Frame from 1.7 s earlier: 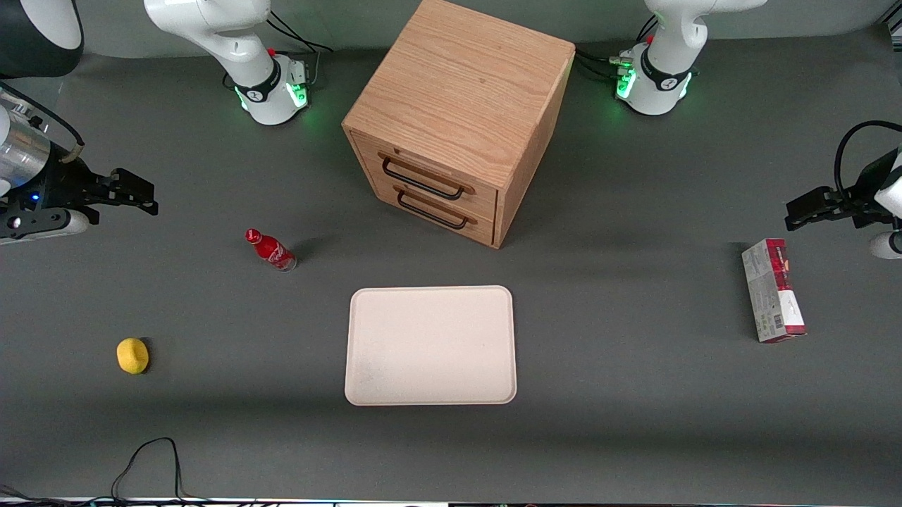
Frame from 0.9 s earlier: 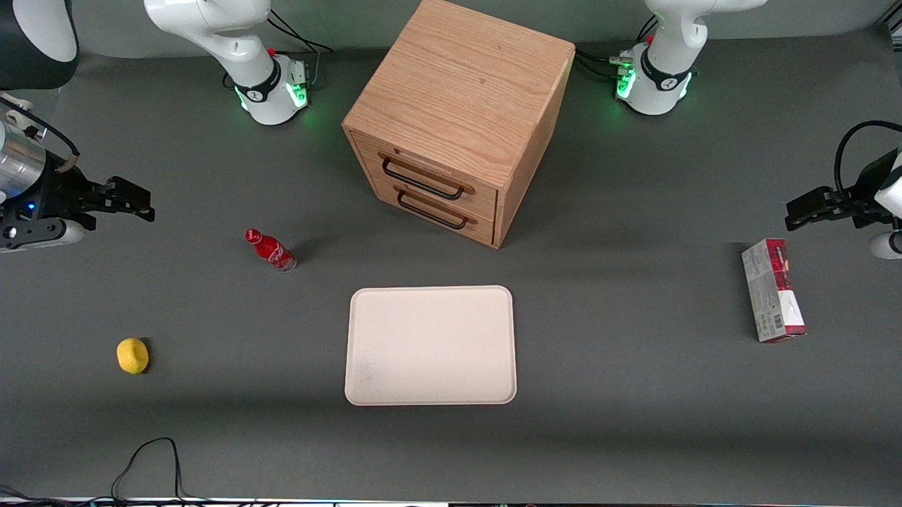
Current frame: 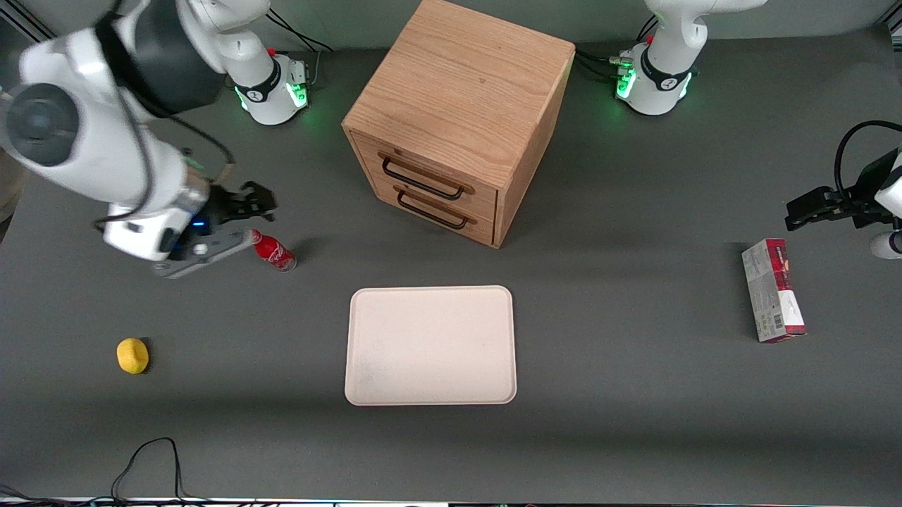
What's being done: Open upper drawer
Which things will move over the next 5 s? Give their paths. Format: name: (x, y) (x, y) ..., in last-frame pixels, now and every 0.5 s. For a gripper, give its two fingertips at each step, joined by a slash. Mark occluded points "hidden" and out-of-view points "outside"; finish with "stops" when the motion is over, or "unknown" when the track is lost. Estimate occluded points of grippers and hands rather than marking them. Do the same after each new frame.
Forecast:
gripper: (222, 239)/(270, 217) (310, 238)/(352, 209) (350, 233)/(387, 202) (378, 227)/(408, 192) (389, 225)/(415, 188) (397, 221)/(422, 184) (400, 217)/(423, 179) (401, 218)/(421, 179) (400, 221)/(420, 183) (398, 227)/(418, 188) (396, 237)/(418, 199)

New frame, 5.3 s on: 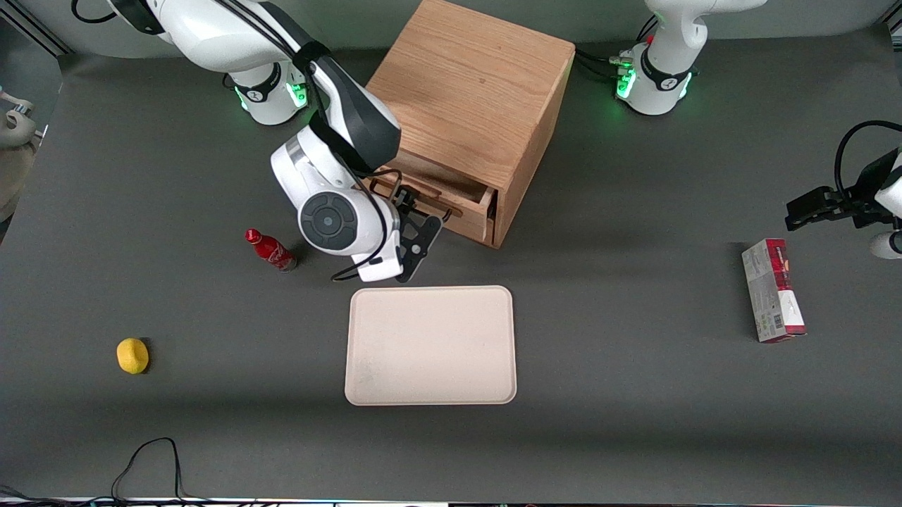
wooden upper drawer with black handle: (441, 146) (435, 158) (430, 166) (424, 178) (418, 189) (412, 200) (405, 211) (397, 227) (394, 233) stops
gripper: (389, 243)/(411, 206) (379, 254)/(403, 217) (372, 264)/(397, 228) (365, 277)/(391, 241) (360, 287)/(387, 252) (348, 305)/(377, 271) (342, 316)/(371, 282) (325, 332)/(356, 300) (320, 337)/(352, 304) (317, 341)/(350, 308) (295, 346)/(329, 312)

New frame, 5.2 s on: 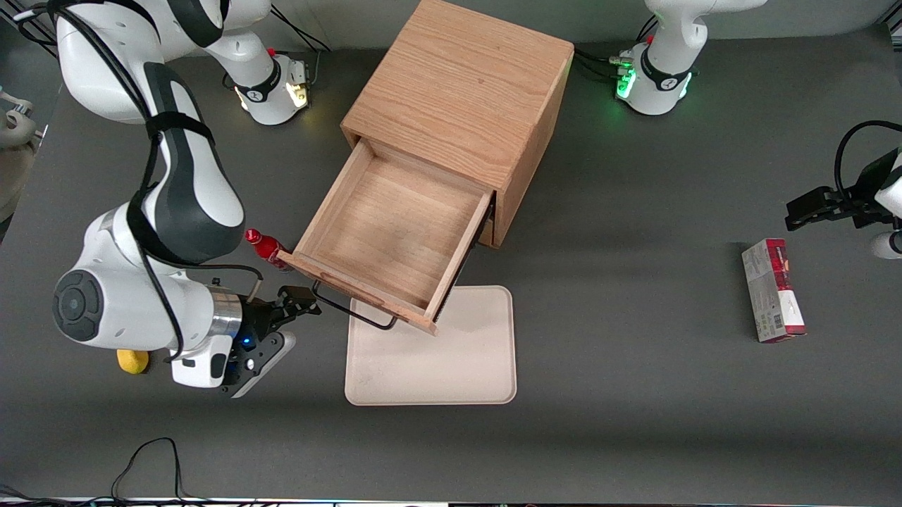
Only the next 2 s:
gripper: (282, 345)/(316, 312) (213, 327)/(252, 297) (146, 276)/(194, 251) (111, 234)/(160, 221) (109, 231)/(157, 220)

